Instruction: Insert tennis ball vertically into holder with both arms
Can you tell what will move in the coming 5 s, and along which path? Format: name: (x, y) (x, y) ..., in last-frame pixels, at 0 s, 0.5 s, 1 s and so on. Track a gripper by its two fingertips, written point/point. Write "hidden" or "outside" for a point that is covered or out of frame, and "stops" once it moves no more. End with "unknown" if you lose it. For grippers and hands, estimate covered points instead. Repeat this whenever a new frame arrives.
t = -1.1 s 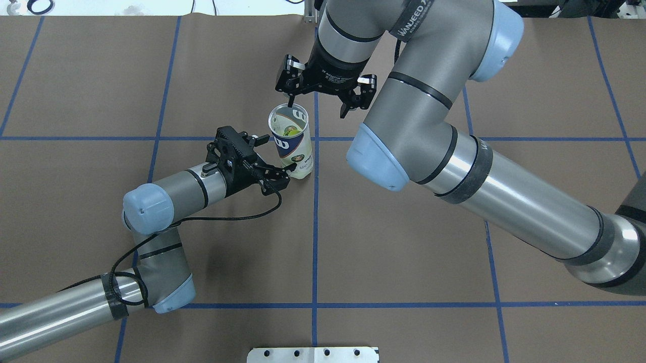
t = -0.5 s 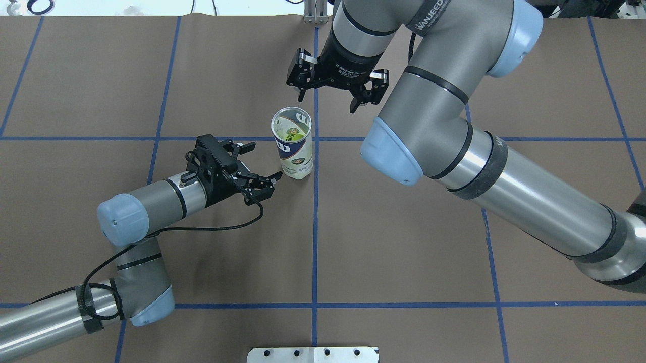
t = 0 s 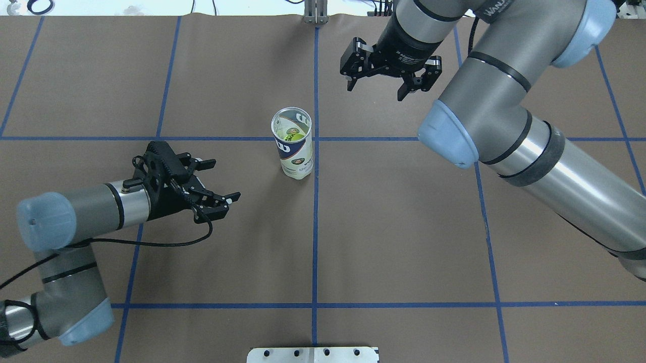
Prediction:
robot's left gripper: (217, 162)/(240, 192) (125, 116)/(159, 140) (56, 90)/(98, 108) outside outside outside outside outside outside stops
robot's right gripper: (354, 88)/(400, 97) (426, 87)/(469, 89) (507, 88)/(548, 82) (614, 95)/outside outside outside outside outside stops

